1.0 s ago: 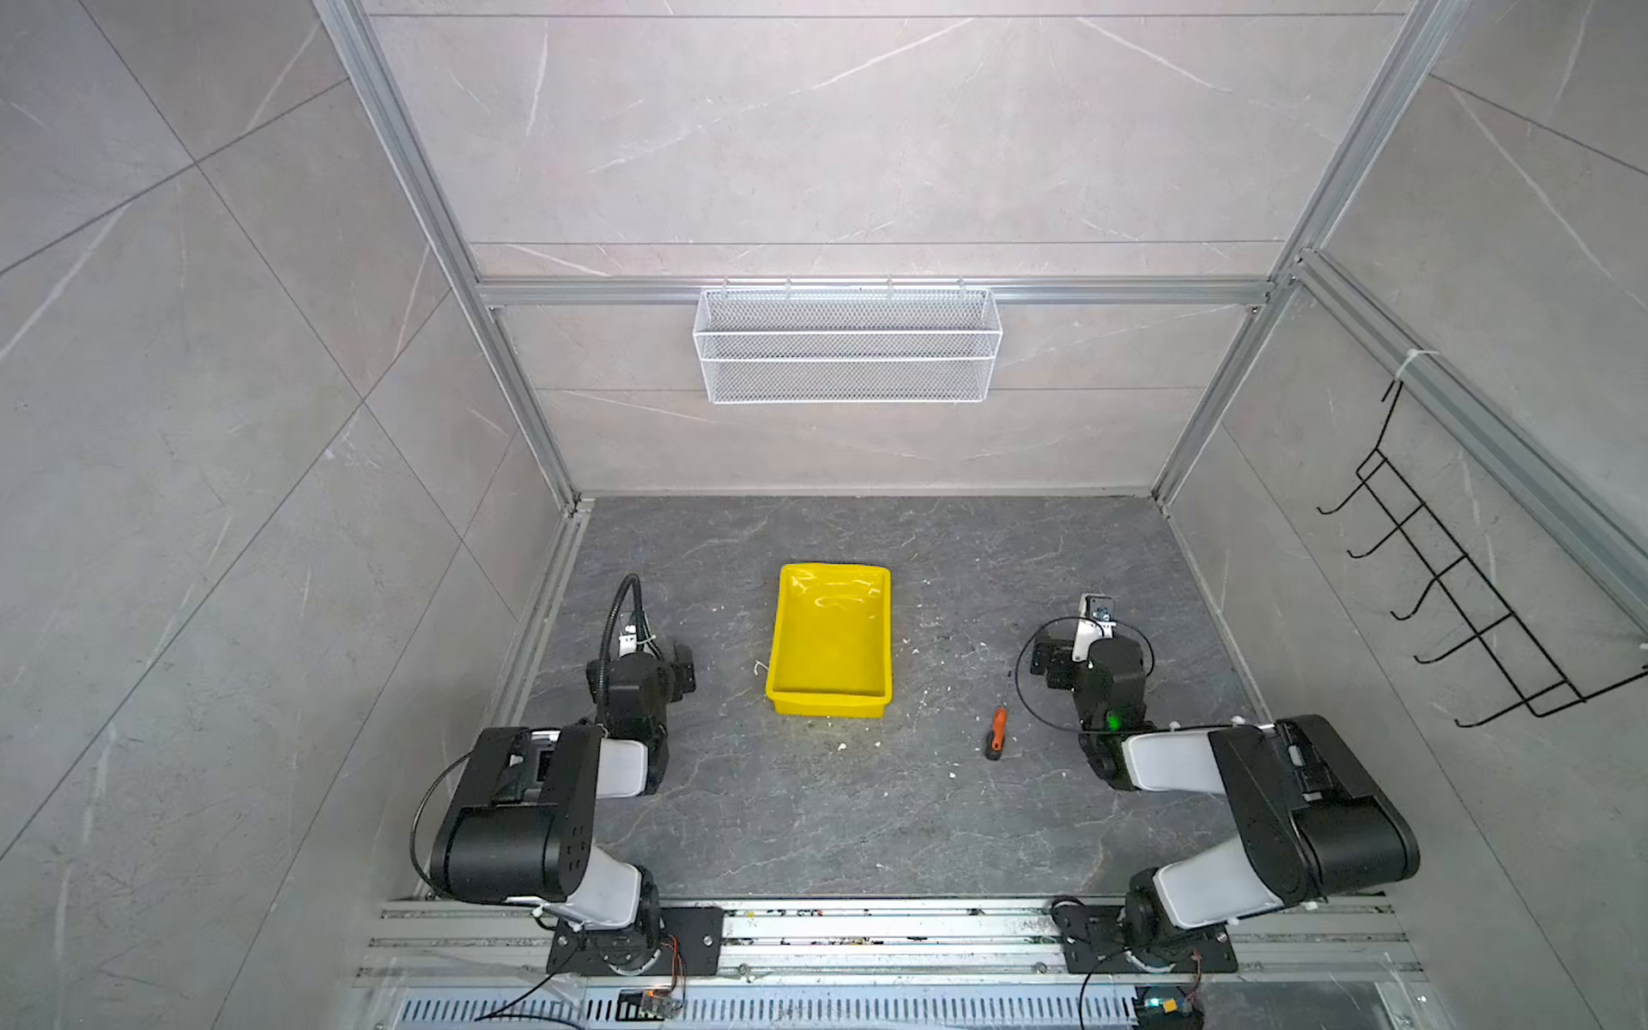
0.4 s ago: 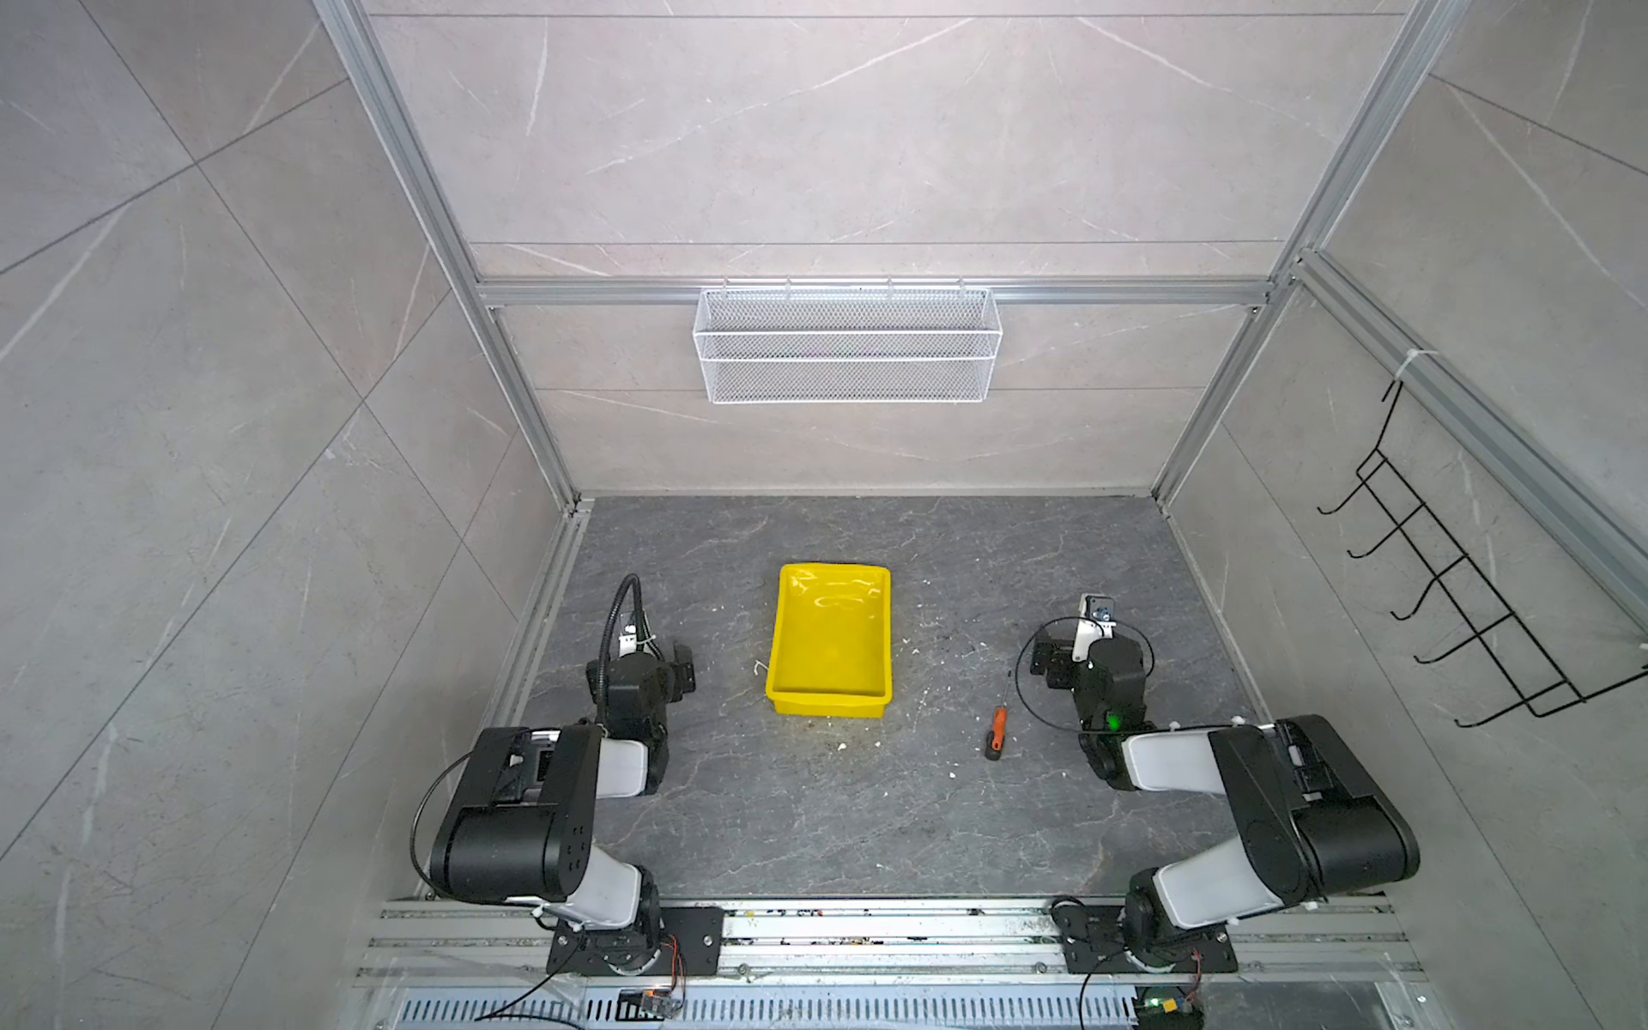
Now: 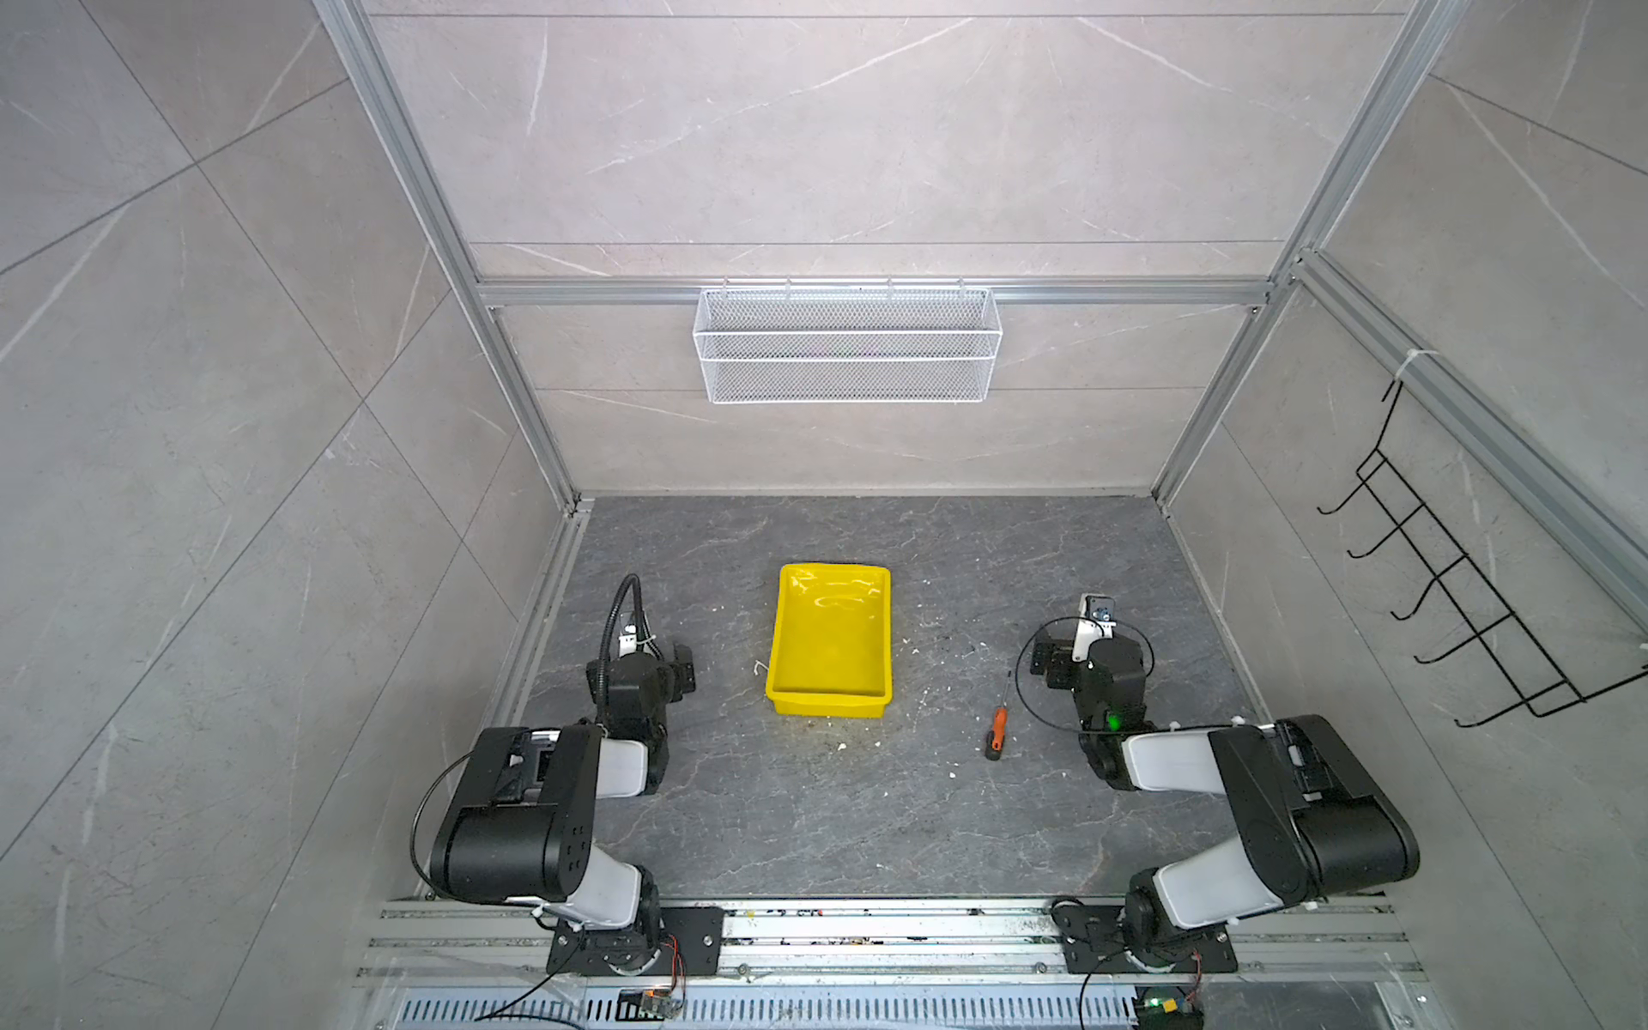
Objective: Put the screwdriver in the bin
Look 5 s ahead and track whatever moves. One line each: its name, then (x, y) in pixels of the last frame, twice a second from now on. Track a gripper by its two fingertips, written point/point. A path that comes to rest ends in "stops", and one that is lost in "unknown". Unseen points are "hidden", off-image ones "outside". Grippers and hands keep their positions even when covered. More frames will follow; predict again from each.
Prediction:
left gripper: (603, 649)/(680, 644) (603, 649)/(680, 644) (603, 646)/(677, 641) (601, 632)/(677, 625) (595, 667)/(660, 662) (605, 708)/(664, 703) stops
right gripper: (1043, 633)/(1123, 636) (1043, 633)/(1123, 636) (1035, 633)/(1115, 639) (1056, 589)/(1141, 594) (1021, 584)/(1094, 591) (1039, 619)/(1087, 609) (989, 701)/(1027, 699) (986, 717)/(1019, 720) (979, 736)/(1009, 736) (983, 736)/(999, 736) (929, 690)/(945, 693)

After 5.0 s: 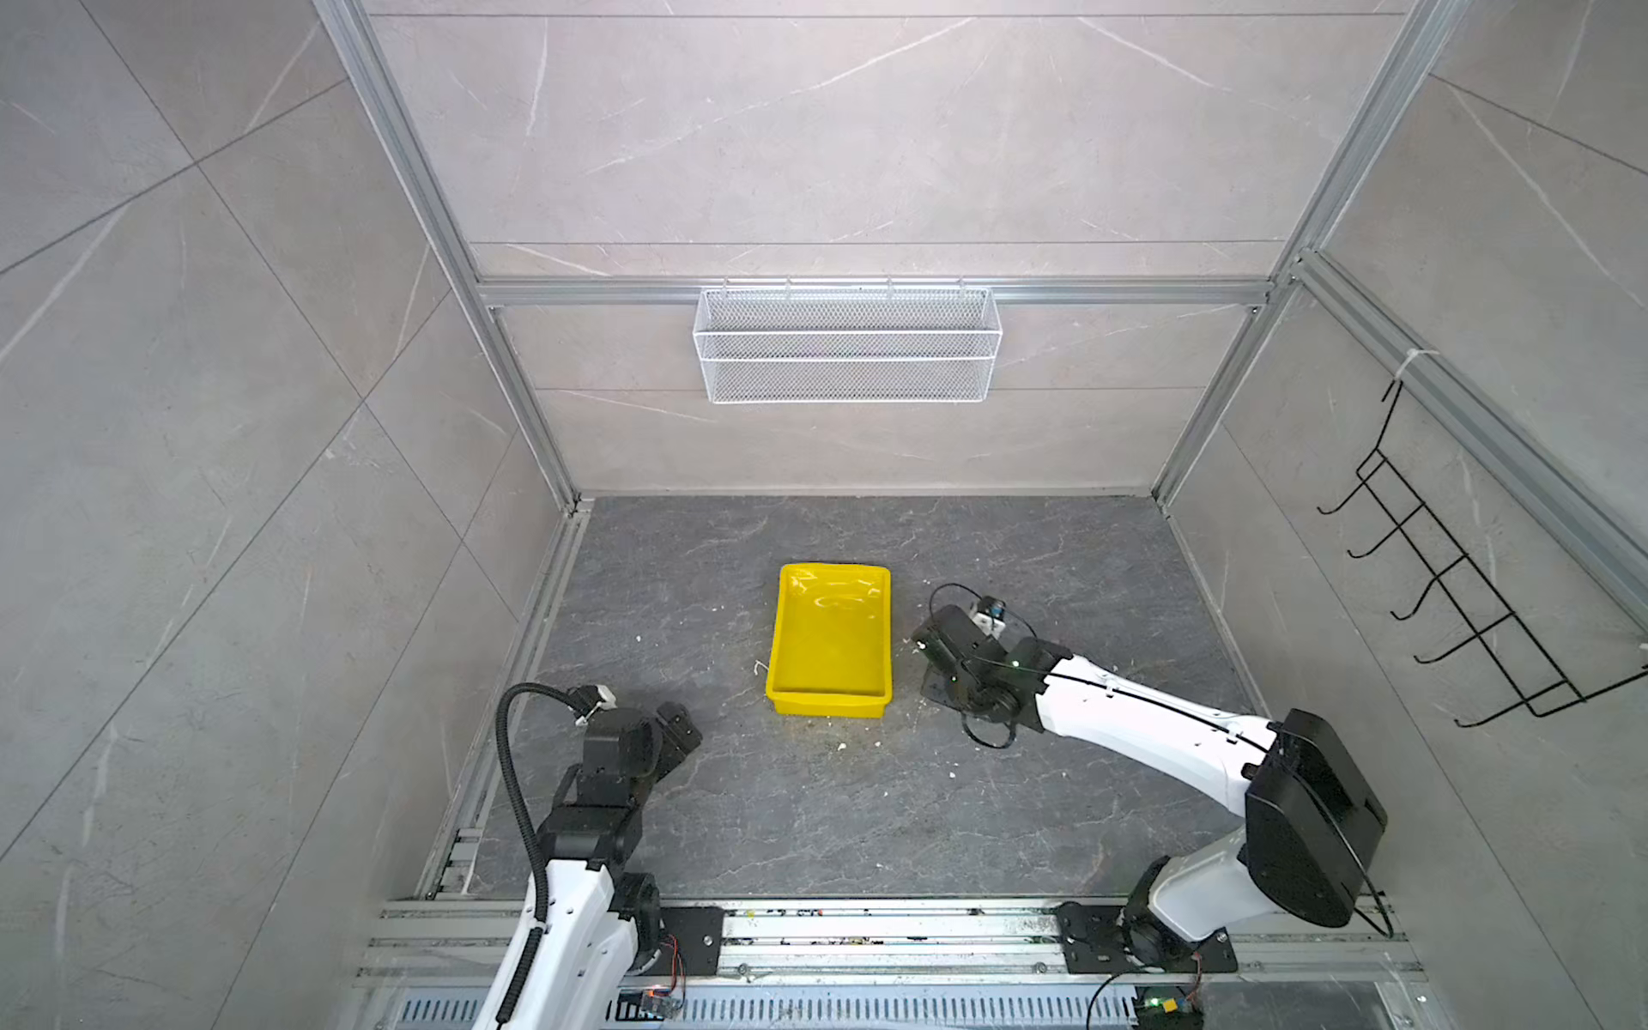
left gripper: (610, 708)/(669, 703) (610, 706)/(669, 700) (610, 706)/(669, 701) (610, 708)/(669, 702) (610, 708)/(669, 703) (611, 709)/(670, 703) (613, 711)/(672, 706) (614, 712)/(674, 707) (611, 705)/(673, 700) (604, 679)/(670, 674) (603, 646)/(679, 640)
right gripper: (930, 690)/(945, 693) (821, 659)/(837, 662) (795, 662)/(813, 662) (794, 662)/(821, 662) (855, 663)/(891, 673) (985, 700)/(1033, 737) (1061, 711)/(1116, 736) (1081, 685)/(1152, 695) (1057, 632)/(1141, 650) (1043, 633)/(1123, 636) (1043, 633)/(1123, 636)

